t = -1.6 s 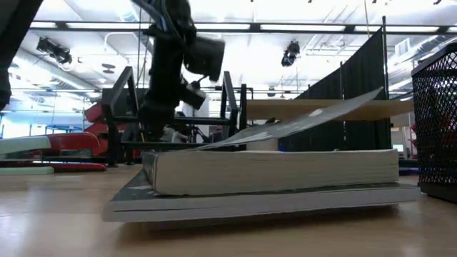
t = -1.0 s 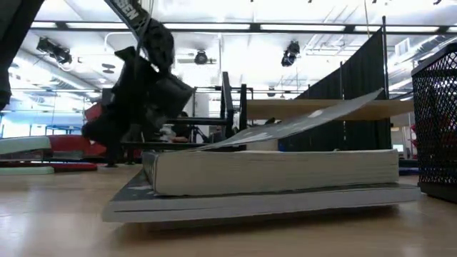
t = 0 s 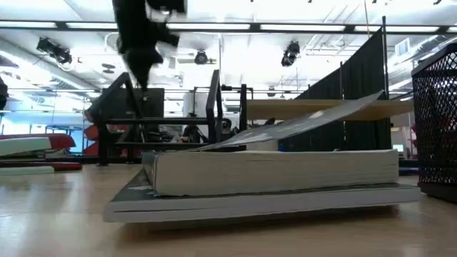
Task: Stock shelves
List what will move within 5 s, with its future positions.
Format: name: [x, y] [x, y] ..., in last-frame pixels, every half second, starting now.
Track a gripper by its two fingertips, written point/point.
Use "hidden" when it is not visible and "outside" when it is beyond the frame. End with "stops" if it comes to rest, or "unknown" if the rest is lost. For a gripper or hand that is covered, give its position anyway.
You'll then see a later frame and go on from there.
wooden shelf with black frame: [328, 127] [327, 128] [326, 128] [326, 128] [326, 128] [326, 128] [326, 128] [326, 128] [323, 128] [320, 128] [318, 128]
plant in white pot: [261, 144] [261, 144] [261, 144] [261, 144] [261, 144] [261, 144] [260, 144] [257, 144] [253, 144] [246, 141] [239, 139]
left gripper: [142, 91]/[146, 91] [177, 87]/[181, 85] [212, 83]/[217, 80] [226, 79]/[231, 76] [226, 76]/[231, 72] [226, 72]/[231, 69] [226, 70]/[231, 66] [230, 66]/[235, 63] [235, 63]/[239, 59] [233, 64]/[237, 61] [172, 111]/[178, 110]
right gripper: outside outside [314, 124]/[318, 123] [309, 130]/[314, 128] [300, 139]/[306, 137] [291, 149]/[297, 146] [275, 152]/[283, 150] [260, 152]/[270, 149] [254, 152]/[264, 149] [250, 154]/[261, 150] [239, 153]/[251, 148]

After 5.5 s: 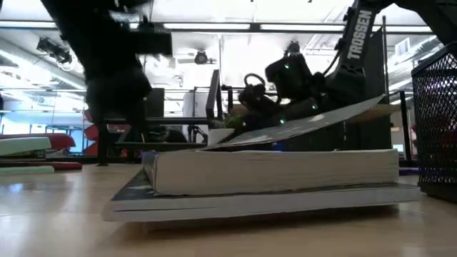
plant in white pot: [229, 138] [161, 81] [151, 45] [89, 103] [64, 130] [93, 116] [96, 127] [98, 136] stops
right gripper: [216, 145]/[227, 139] [136, 83]/[151, 83] [119, 51]/[136, 56] [40, 113]/[63, 113] [11, 125]/[31, 126] [66, 95]/[83, 97] [129, 86]/[139, 85] [193, 83]/[198, 79] [260, 105]/[265, 103] [300, 125]/[306, 123] [301, 136]/[307, 134]

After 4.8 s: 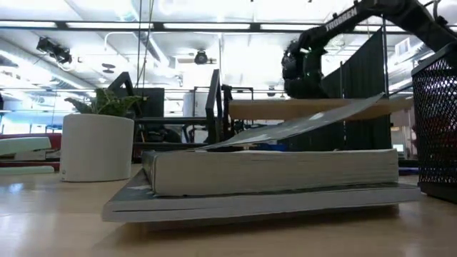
wooden shelf with black frame: [321, 127] [321, 126] [322, 125] [320, 125] [318, 124] [318, 122] [318, 121] [318, 121] [317, 120] stops
right gripper: [301, 134]/[307, 133] [300, 138]/[306, 137] [299, 142]/[304, 141] [298, 143]/[303, 142] [296, 143]/[302, 142] [297, 144]/[302, 142] [298, 149]/[304, 148] [299, 148]/[305, 147] [300, 146]/[306, 145] [300, 145]/[306, 144] [304, 99]/[309, 97]

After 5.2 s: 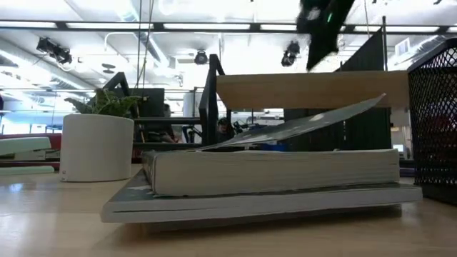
wooden shelf with black frame: [316, 117] [316, 117] [319, 122] [316, 127] [314, 128] [311, 128] [311, 128] [314, 127] [313, 127] stops
right gripper: [307, 71]/[311, 69] [381, 75]/[386, 73] [361, 111]/[367, 109] [329, 112]/[334, 112] [286, 117]/[291, 117] [254, 107]/[259, 106] [259, 85]/[263, 85] [292, 88]/[296, 87] [303, 118]/[308, 116] [299, 125]/[304, 124] [348, 128]/[355, 127]

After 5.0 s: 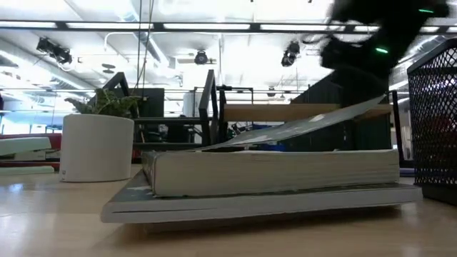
round tan-topped container: hidden hidden hidden hidden hidden hidden hidden [330, 136] [336, 152] [343, 158] [346, 158]
right gripper: [348, 128]/[355, 127] [364, 153]/[378, 152] [344, 150]/[361, 148] [330, 153]/[346, 150] [321, 155]/[338, 152] [317, 159]/[332, 156] [315, 150]/[333, 148] [318, 140]/[342, 137] [324, 155]/[348, 151] [340, 102]/[336, 117] [363, 26]/[342, 54]

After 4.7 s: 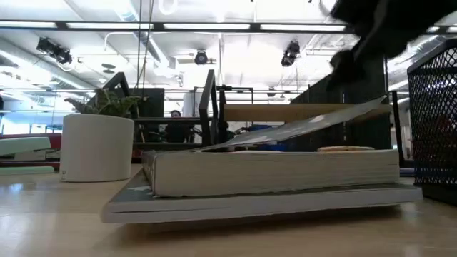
left gripper: outside outside outside [134, 26]/[131, 23] [132, 36]/[130, 34] [131, 54]/[128, 51] [130, 67]/[127, 64] [130, 75]/[127, 73] [128, 64]/[125, 62] [126, 59]/[124, 57] [126, 60]/[124, 58]
right gripper: [350, 63]/[327, 90] [371, 1]/[353, 31] [371, 29]/[357, 60] [364, 20]/[353, 51] [352, 35]/[346, 64] [344, 59]/[345, 81] [349, 63]/[346, 85] [363, 53]/[348, 80] [374, 10]/[353, 46] [375, 6]/[353, 43] [375, 6]/[353, 43]

